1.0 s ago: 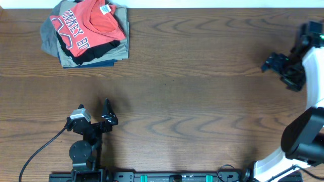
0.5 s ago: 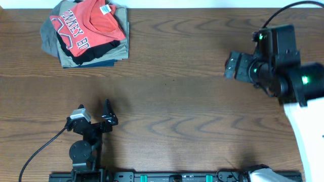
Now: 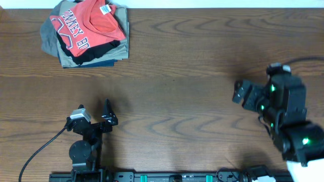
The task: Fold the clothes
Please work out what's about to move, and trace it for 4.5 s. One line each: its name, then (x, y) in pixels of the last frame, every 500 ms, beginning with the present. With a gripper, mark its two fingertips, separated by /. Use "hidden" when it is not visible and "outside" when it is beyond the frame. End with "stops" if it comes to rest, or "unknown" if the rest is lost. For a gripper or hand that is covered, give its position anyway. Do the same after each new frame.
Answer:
right gripper: (234, 100)/(238, 83) (245, 95)/(270, 104) (247, 99)/(273, 106) (241, 99)/(270, 102) (239, 100)/(269, 100) stops

